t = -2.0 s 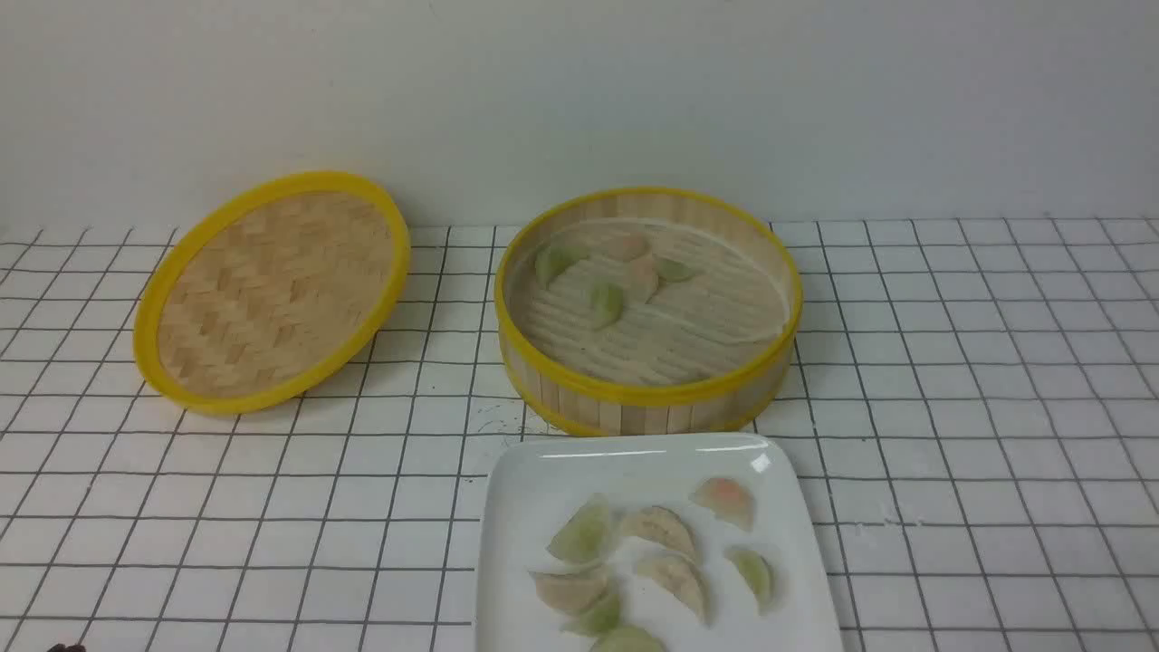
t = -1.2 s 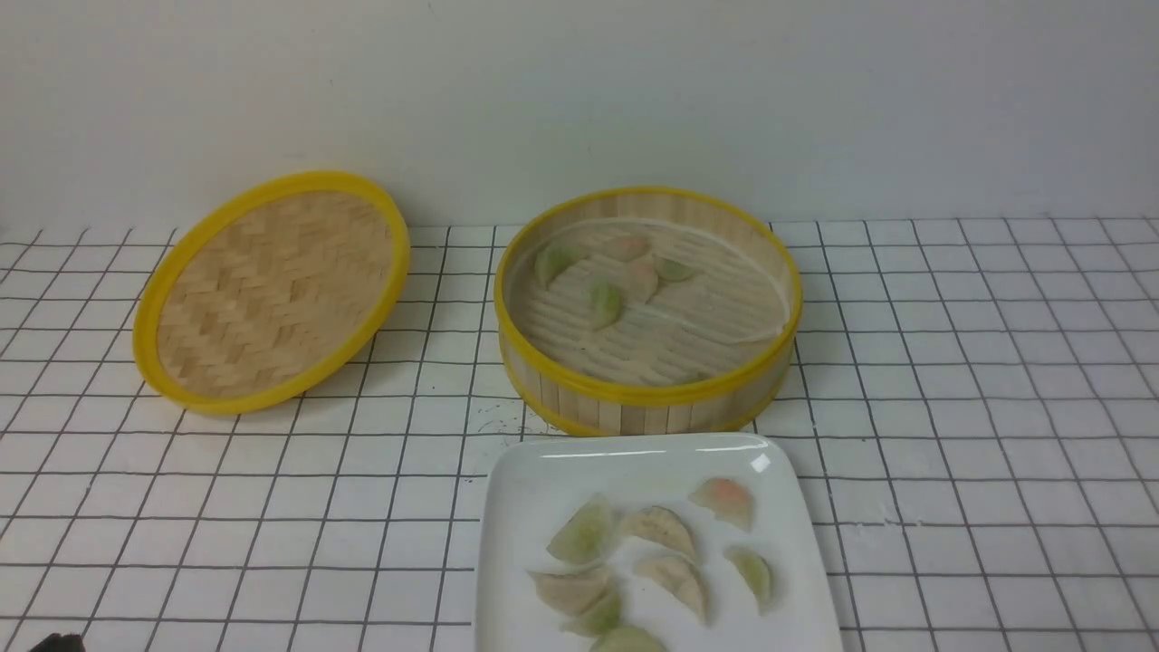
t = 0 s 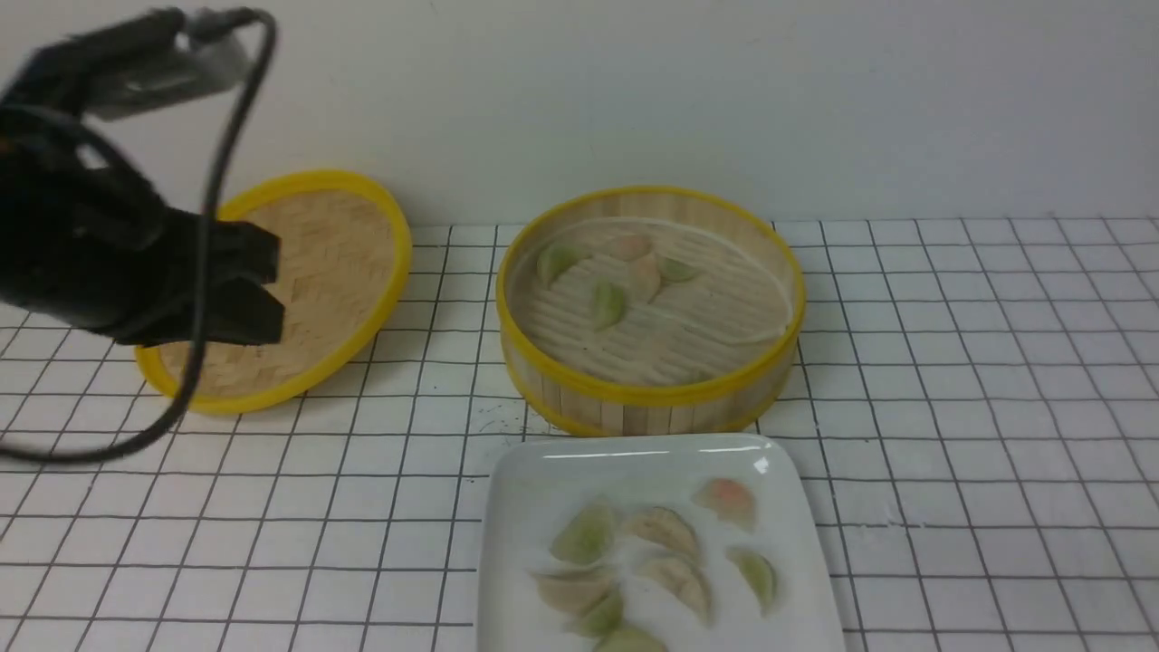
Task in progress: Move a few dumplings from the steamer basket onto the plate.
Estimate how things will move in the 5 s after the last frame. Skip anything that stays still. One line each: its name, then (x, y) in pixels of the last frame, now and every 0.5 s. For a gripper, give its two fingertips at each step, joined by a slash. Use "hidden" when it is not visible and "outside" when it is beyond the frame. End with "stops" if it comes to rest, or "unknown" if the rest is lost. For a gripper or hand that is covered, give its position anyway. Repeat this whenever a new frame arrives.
green dumpling: (605, 304) (605, 304) (605, 304) (605, 304) hidden (478, 507) (512, 528) (536, 537) stops
robot's left gripper: (275, 322)/(275, 322) (498, 263)/(498, 263) (608, 247)/(609, 248) (590, 292)/(627, 311) (594, 269)/(614, 278) (514, 310)/(540, 320) (520, 510)/(543, 523) (522, 453)/(573, 475) (481, 279)/(481, 279) (413, 232)/(413, 232) (368, 279)/(368, 279)
robot's right gripper: outside outside outside outside outside outside (1101, 327)/(1102, 327) (852, 169)/(854, 169) (696, 237)/(725, 222) (661, 279)/(692, 259) (678, 209)/(697, 203)

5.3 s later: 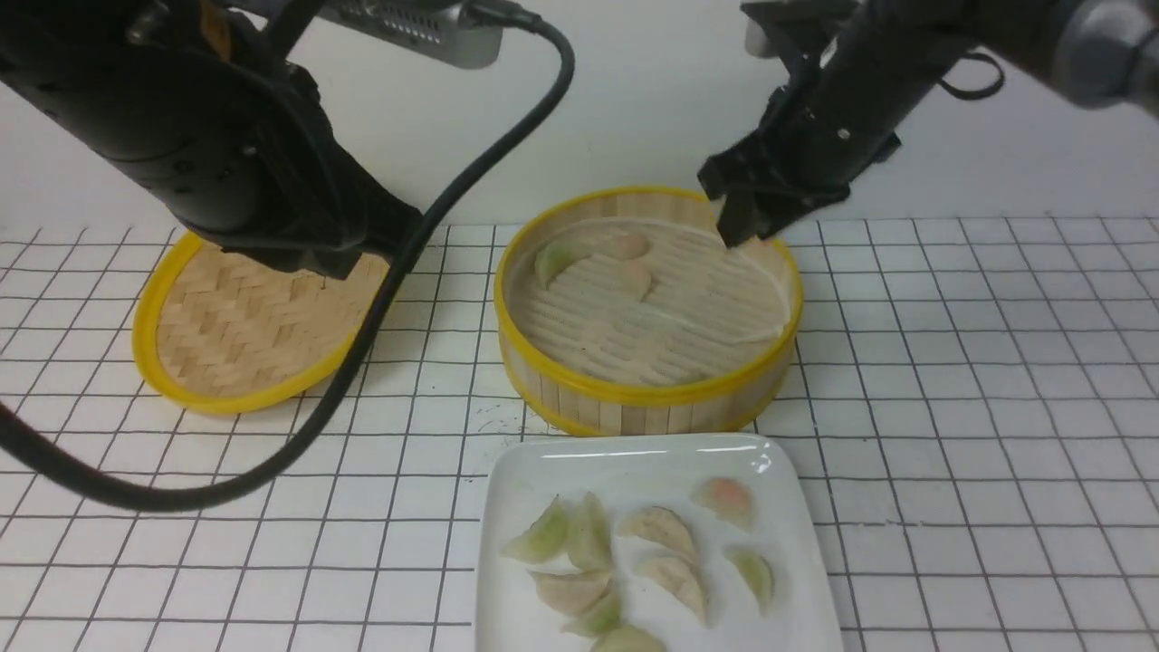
robot's left gripper: (340, 255)/(340, 255) (352, 253)/(352, 253) (355, 254)/(355, 254) (353, 317)/(353, 317) (404, 289)/(404, 289) (198, 297)/(198, 297) outside (39, 525)/(39, 525) outside stops
robot's right gripper: (728, 241)/(751, 236) (744, 621)/(767, 607) (736, 640)/(806, 604) (1132, 324)/(1133, 324) outside outside outside outside outside outside outside

